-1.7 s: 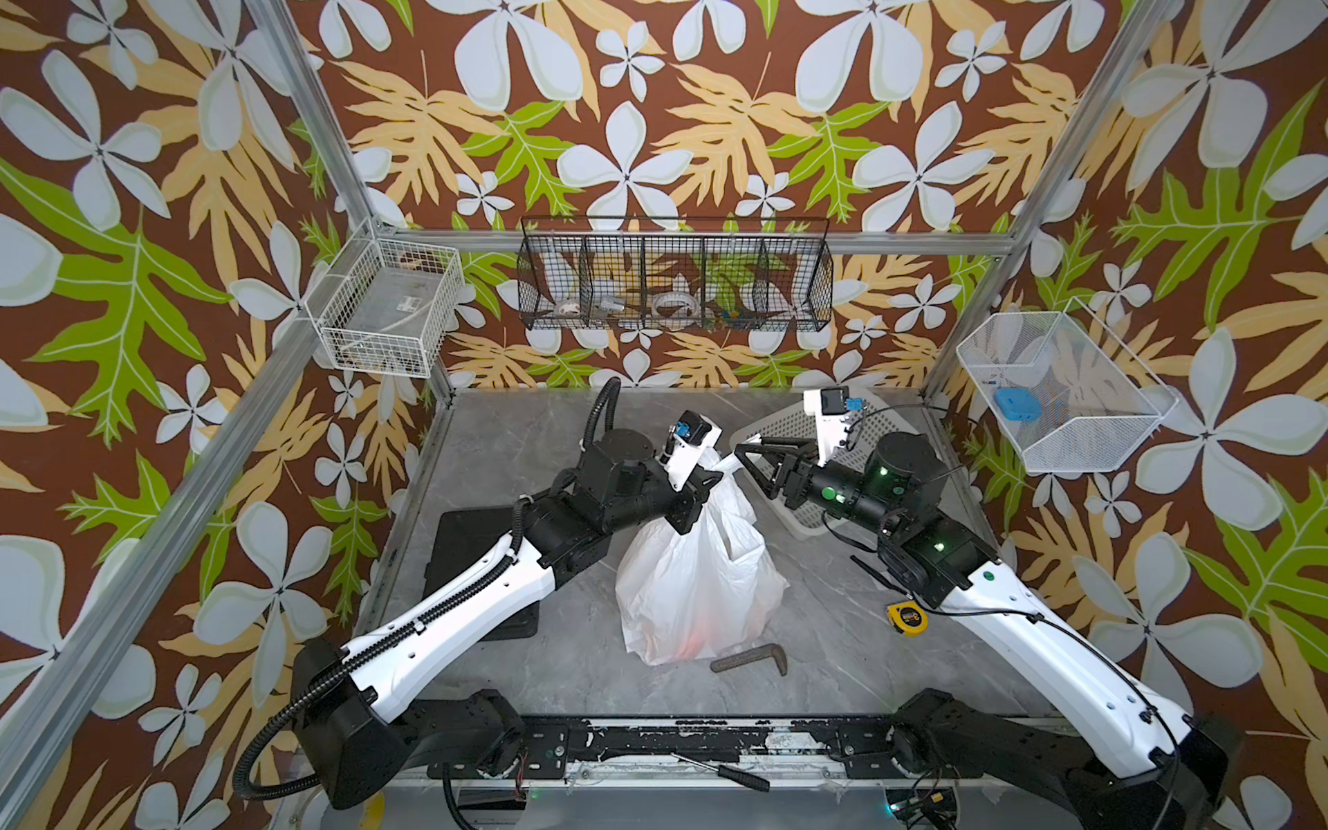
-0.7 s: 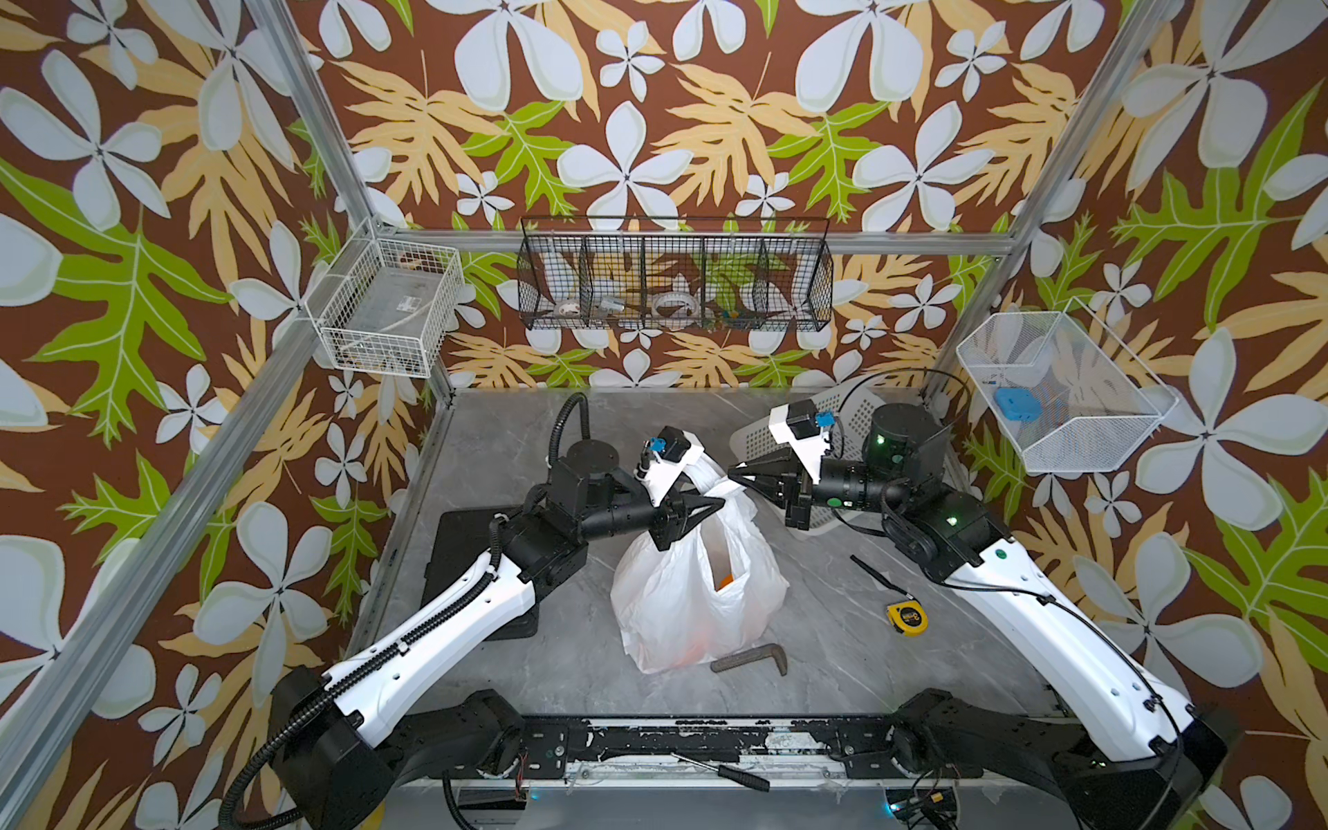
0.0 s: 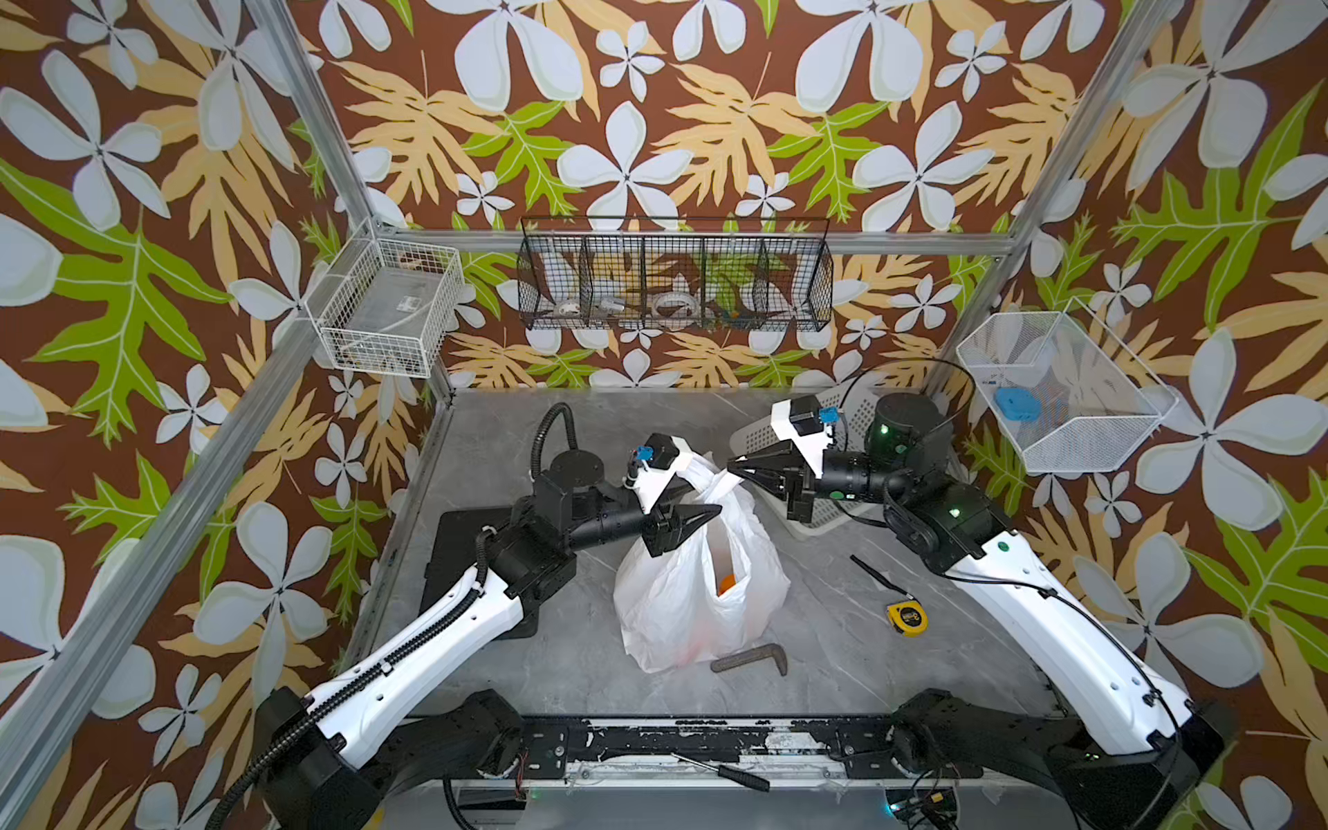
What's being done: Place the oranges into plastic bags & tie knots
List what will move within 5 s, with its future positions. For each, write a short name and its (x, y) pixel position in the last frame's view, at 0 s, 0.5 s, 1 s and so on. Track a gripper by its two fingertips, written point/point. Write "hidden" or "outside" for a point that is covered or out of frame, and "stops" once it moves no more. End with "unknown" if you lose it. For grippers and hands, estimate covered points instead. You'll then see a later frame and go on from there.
white plastic bag of oranges: (699, 577) (699, 578) (699, 579) (701, 577) (699, 571) (701, 566) (699, 559) stops
robot's left gripper: (703, 482)/(720, 509) (682, 451)/(719, 501) (709, 469)/(728, 509) (713, 483)/(723, 505) (708, 492)/(709, 494) (708, 486)/(709, 488) (713, 493)/(713, 495) (708, 497)/(708, 498) (711, 486)/(711, 487) stops
robot's right gripper: (728, 467)/(729, 465) (724, 473)/(725, 471) (725, 469)/(725, 467) (722, 463)/(722, 461) (732, 494)/(743, 446) (715, 515)/(737, 467) (708, 486)/(735, 457) (742, 490)/(773, 464) (748, 514)/(783, 461) (717, 518)/(744, 470) (706, 502)/(734, 464)

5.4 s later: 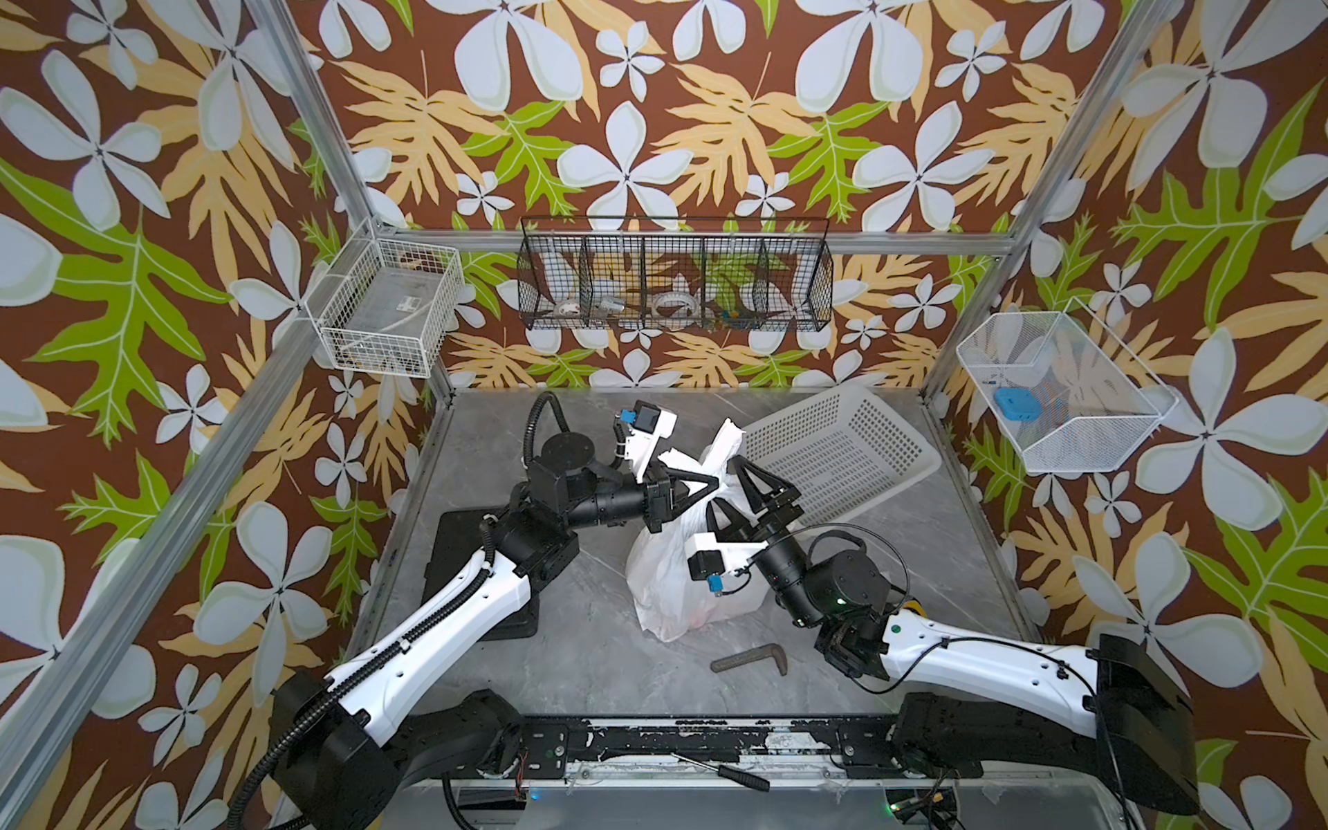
robot's left gripper: (716, 481)/(716, 482) (715, 478)/(716, 479) (715, 489)/(716, 490) (717, 500)/(717, 501) (714, 501)/(714, 502) (704, 493)/(717, 520) (693, 500)/(718, 537) (678, 499)/(701, 525) (682, 482)/(714, 524) (707, 485)/(717, 499) (712, 492)/(725, 521)
robot's right gripper: (706, 487)/(736, 458) (700, 483)/(725, 456) (694, 484)/(711, 460) (693, 490)/(703, 473) (704, 484)/(706, 481) (706, 495)/(706, 493) (712, 492)/(713, 490) (713, 503)/(714, 501) (715, 510)/(716, 508) (716, 505)/(718, 503) (722, 499)/(723, 497)

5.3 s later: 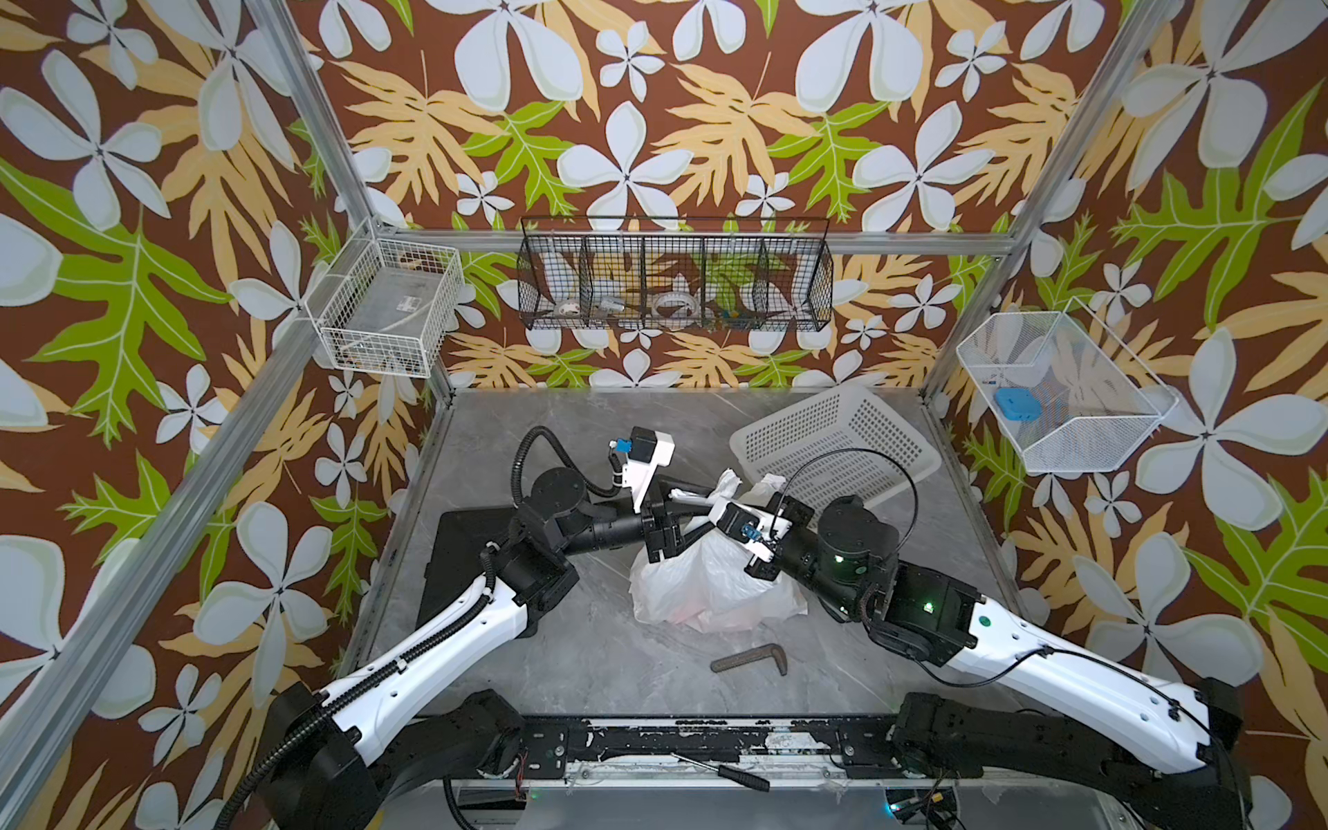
robot's left gripper: (717, 494)/(726, 514) (716, 504)/(716, 507) (705, 516)/(705, 518) (700, 513)/(700, 515) (704, 493)/(704, 495) (703, 508)/(703, 510) (702, 500)/(702, 502) (704, 501)/(704, 503) (706, 505)/(706, 507) stops
robot's right gripper: (721, 503)/(722, 501) (732, 520)/(756, 484) (749, 542)/(778, 496) (711, 559)/(716, 512) (743, 502)/(744, 500) (737, 551)/(741, 542) (750, 541)/(769, 502) (717, 529)/(741, 473) (711, 523)/(721, 482) (706, 516)/(713, 486) (703, 510)/(707, 494)

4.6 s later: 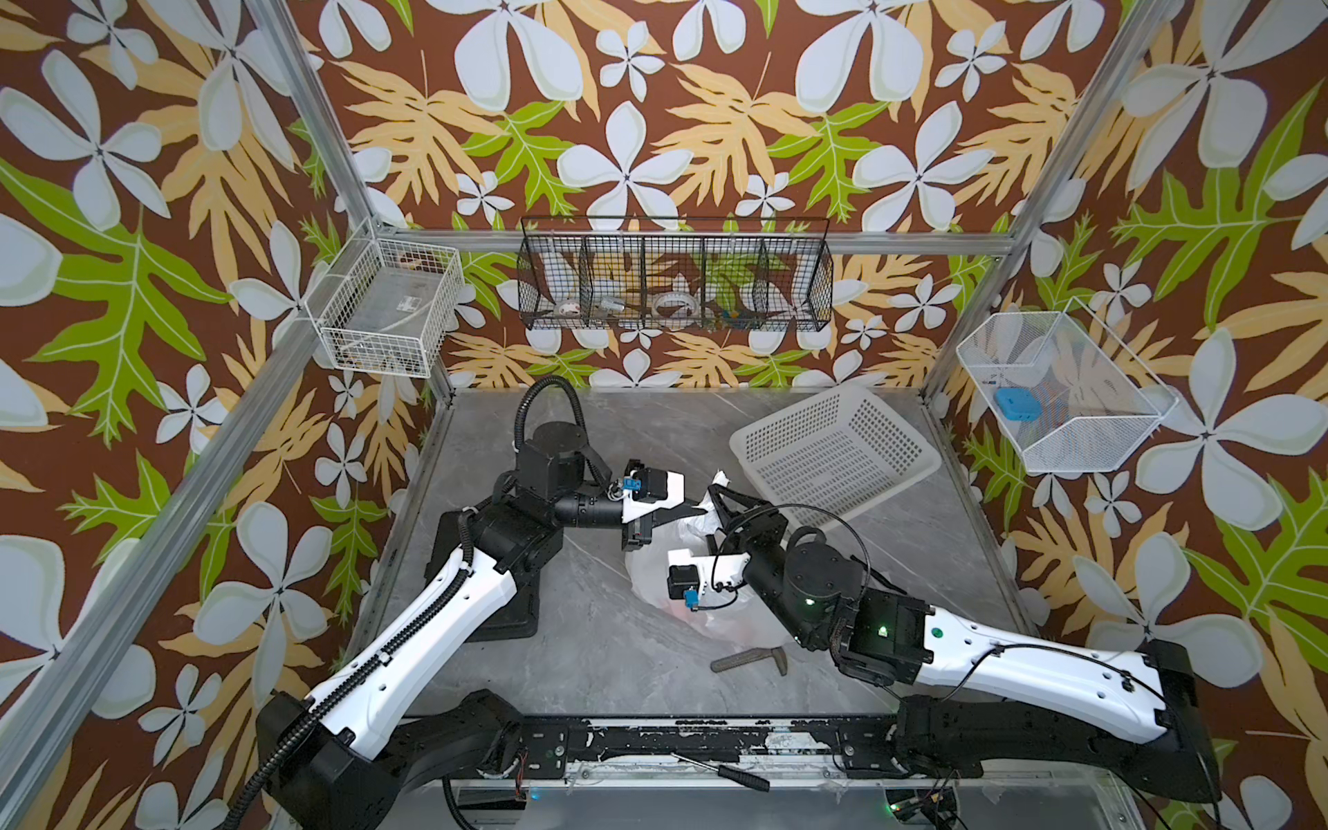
robot's left gripper: (706, 508)/(706, 511) (705, 513)/(705, 515) (693, 505)/(696, 560) (700, 526)/(709, 574) (705, 521)/(706, 524) (694, 510)/(696, 513) (694, 511)/(695, 514) (628, 496)/(660, 535) (685, 557)/(698, 588) (690, 542)/(703, 568) (694, 548)/(698, 557)
robot's right gripper: (705, 515)/(712, 487) (703, 510)/(706, 497) (721, 503)/(722, 501) (721, 512)/(722, 510) (725, 525)/(727, 523) (726, 545)/(727, 543) (697, 563)/(698, 560) (692, 541)/(693, 539) (694, 539)/(695, 537) (691, 546)/(692, 543) (688, 551)/(689, 549)

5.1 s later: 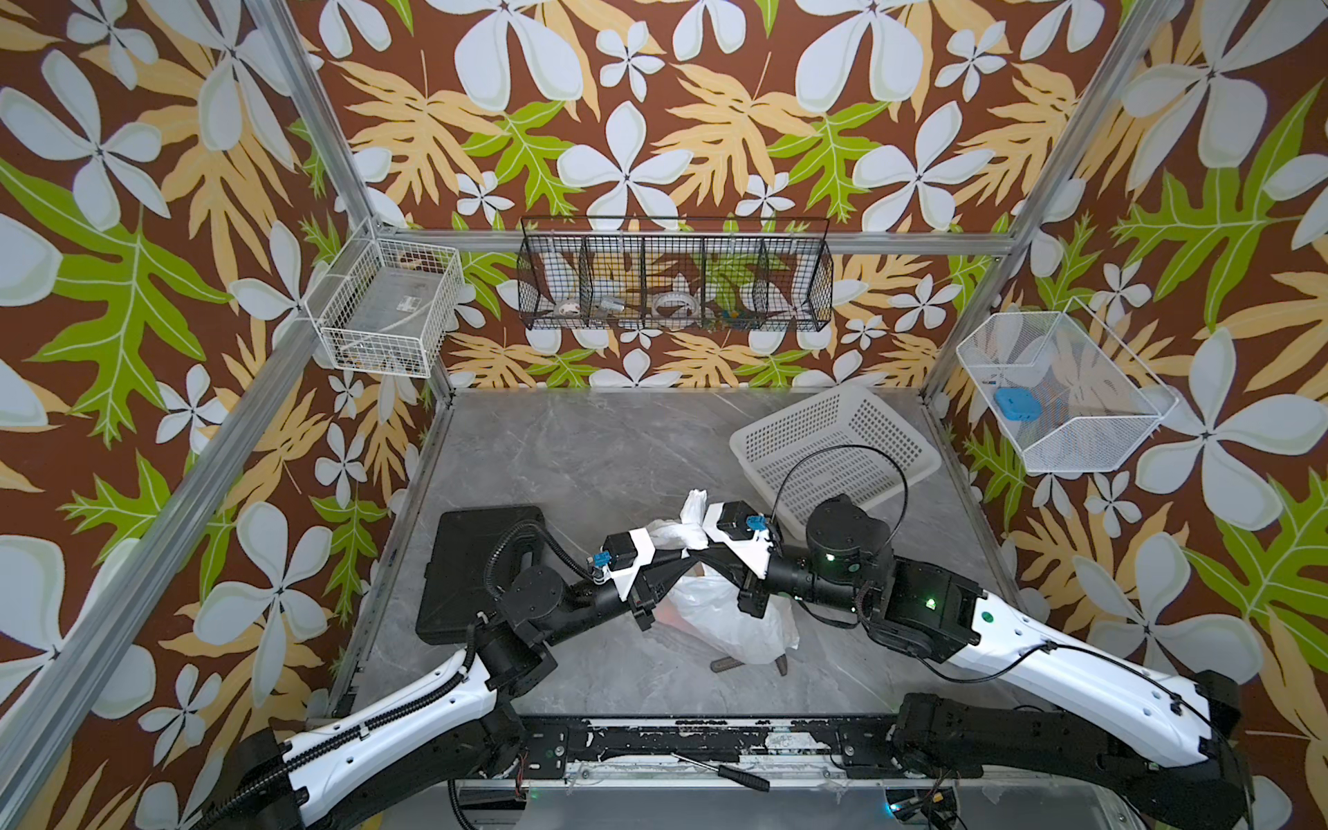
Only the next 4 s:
white plastic bag of oranges: (716, 589) (716, 591) (718, 593) (718, 593) (710, 579) (711, 561) (716, 543) (720, 525) (720, 525)
robot's left gripper: (695, 550)/(698, 555) (694, 553)/(695, 555) (694, 553)/(695, 555) (694, 554)/(695, 556) (688, 547)/(689, 549) (678, 552)/(679, 553) (648, 559)/(662, 570) (498, 527)/(555, 516) (485, 524)/(540, 515)
robot's right gripper: (688, 552)/(689, 550) (691, 576)/(718, 520) (670, 503)/(704, 488) (668, 512)/(683, 508) (697, 463)/(698, 463) (767, 406)/(769, 406) (786, 411)/(803, 412) (863, 495)/(923, 509) (883, 522)/(940, 537)

